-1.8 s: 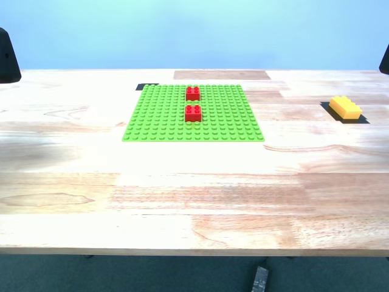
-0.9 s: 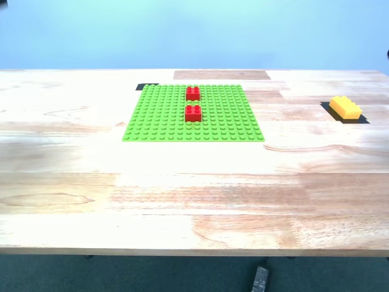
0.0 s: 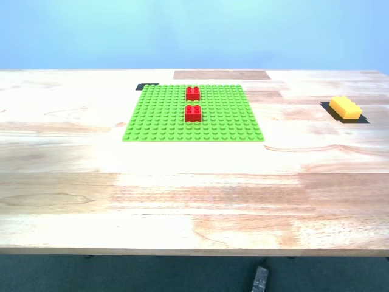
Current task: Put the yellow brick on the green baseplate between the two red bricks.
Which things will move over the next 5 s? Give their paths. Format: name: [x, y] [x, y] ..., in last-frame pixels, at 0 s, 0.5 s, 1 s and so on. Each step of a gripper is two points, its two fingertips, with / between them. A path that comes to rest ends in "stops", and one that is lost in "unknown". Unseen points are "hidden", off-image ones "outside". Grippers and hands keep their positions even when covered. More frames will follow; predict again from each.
yellow brick: [345, 108] [345, 108] [345, 108] [345, 108] [345, 108] [345, 108] [318, 71] [275, 32] [214, 58] [199, 86] [198, 94]
right gripper: outside [378, 37]/[388, 40] [353, 69]/[372, 71] [330, 97]/[356, 98] [331, 105]/[354, 105] [335, 111]/[357, 108] [312, 77]/[327, 73] [272, 39]/[280, 34] [215, 68]/[217, 61] [201, 95]/[201, 88] [199, 103]/[199, 95]

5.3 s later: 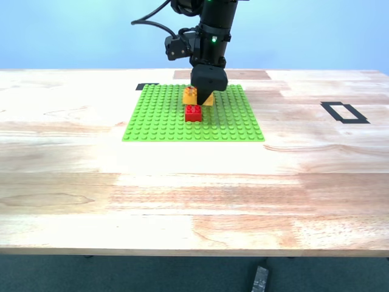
yellow brick: [198, 96] [196, 100] [195, 101] [194, 102] stops
right gripper: [199, 105]/[199, 97] [197, 108]/[197, 100] [194, 96]/[194, 90] [191, 84]/[192, 80] [192, 90]/[192, 87] [192, 97]/[193, 94] [192, 101]/[193, 98] [197, 74]/[197, 72] [205, 35]/[205, 32] outside outside

